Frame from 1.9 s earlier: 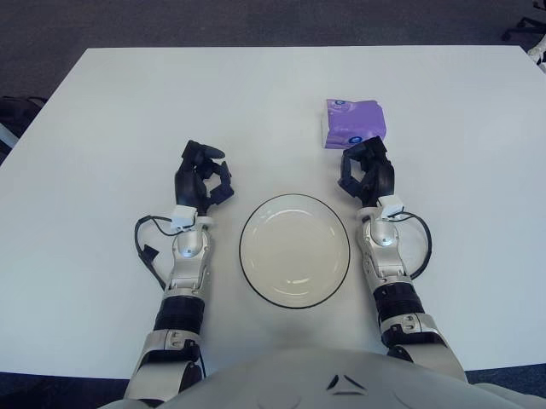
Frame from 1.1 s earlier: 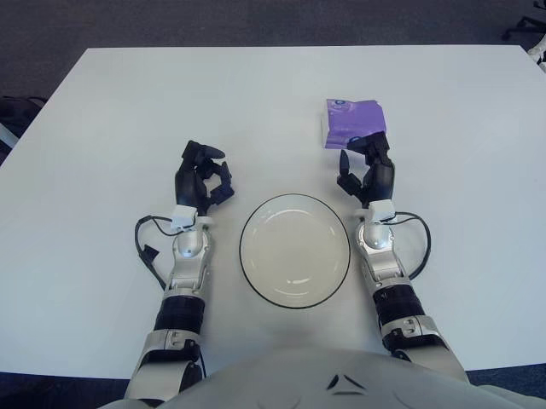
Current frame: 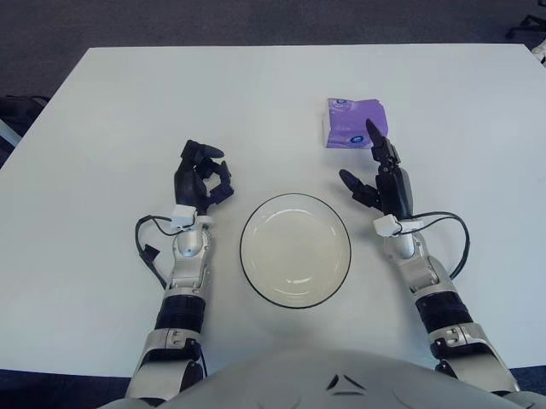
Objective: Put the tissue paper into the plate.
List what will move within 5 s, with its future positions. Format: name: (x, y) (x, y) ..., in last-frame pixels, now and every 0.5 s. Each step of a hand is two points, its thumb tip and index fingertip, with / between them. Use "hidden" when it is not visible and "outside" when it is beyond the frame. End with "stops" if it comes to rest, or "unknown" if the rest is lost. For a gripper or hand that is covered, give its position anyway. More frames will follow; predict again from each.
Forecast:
purple tissue pack: (354, 124) (354, 124) (354, 124) (354, 124) (354, 124) (354, 124) (357, 125) (361, 128) (368, 132) (373, 134) (375, 134)
hand on the right: (340, 171)/(368, 120) (348, 144)/(375, 87) (349, 129)/(372, 69) (347, 117)/(361, 54) (339, 116)/(337, 54) (330, 128)/(312, 75) (331, 146)/(306, 103) (337, 148)/(309, 109) (350, 152)/(317, 114) (359, 153)/(326, 113) (356, 153)/(333, 105)

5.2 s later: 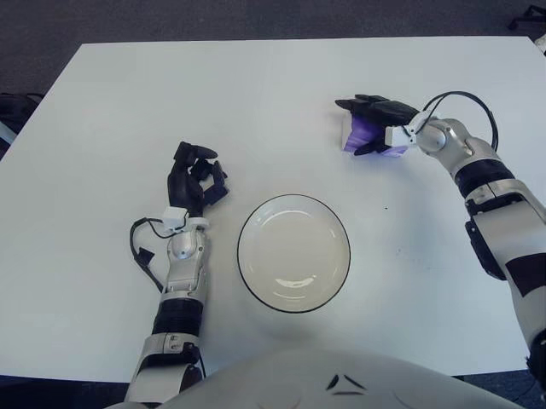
purple tissue pack: (375, 134) (378, 130) (381, 127) (381, 127) (381, 128) (381, 129) (381, 130) (370, 128) (354, 132) (347, 136) (345, 136)
hand on the right: (355, 153)/(336, 102) (352, 148)/(343, 93) (350, 146)/(351, 89) (351, 146)/(351, 97) (352, 143)/(351, 107) (353, 140)/(352, 116) (356, 134)/(356, 115) (366, 110)/(361, 103) (376, 93)/(352, 98) (372, 96)/(343, 101) (358, 105)/(335, 101)

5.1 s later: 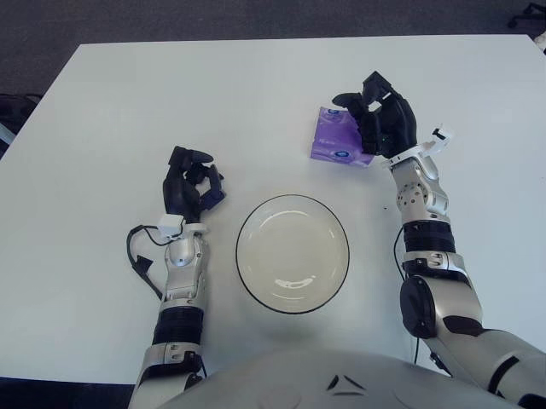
hand on the right: (355, 107)/(334, 101) (355, 127)/(335, 99) (355, 146)/(337, 97) (354, 158)/(335, 97) (353, 159)/(329, 100) (351, 159)/(322, 104) (346, 161)/(314, 109) (341, 162)/(305, 114) (336, 164)/(298, 117) (333, 163)/(302, 115) (330, 158)/(311, 127)

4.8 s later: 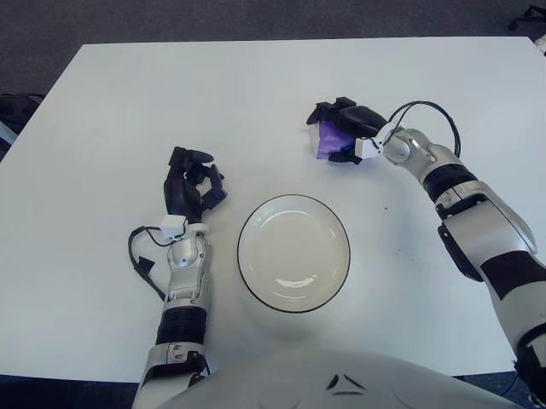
purple tissue pack: (343, 135) (347, 135) (350, 135) (351, 119) (352, 103) (339, 112) (319, 143) (304, 195) (303, 223) (305, 236) (297, 241)
hand on the left: (213, 165)/(213, 159) (213, 165)/(213, 159) (212, 165)/(212, 159) (206, 166)/(212, 159) (200, 168)/(211, 159) stops
hand on the right: (329, 158)/(308, 123) (333, 158)/(315, 129) (336, 156)/(321, 131) (340, 139)/(330, 108) (344, 121)/(339, 86) (339, 133)/(332, 98) (331, 168)/(316, 137) (334, 218)/(305, 197) (339, 244)/(306, 232) (343, 256)/(308, 253) (326, 263)/(281, 249)

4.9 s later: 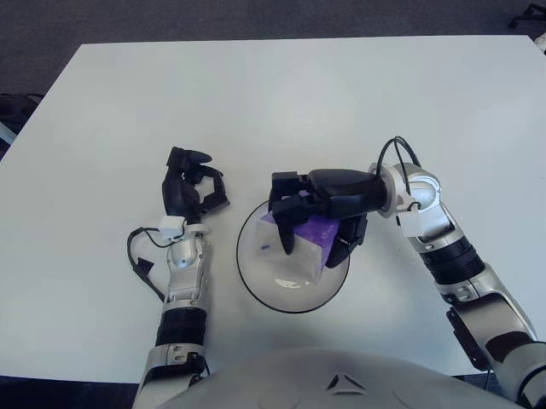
hand on the right: (328, 265)/(288, 253) (313, 256)/(249, 224) (312, 254)/(245, 210) (314, 241)/(252, 200) (318, 206)/(268, 174) (324, 169)/(291, 151) (340, 146)/(317, 139) (350, 140)/(335, 138) (350, 146)/(343, 140) (348, 148)/(347, 143) (349, 145)/(347, 142)

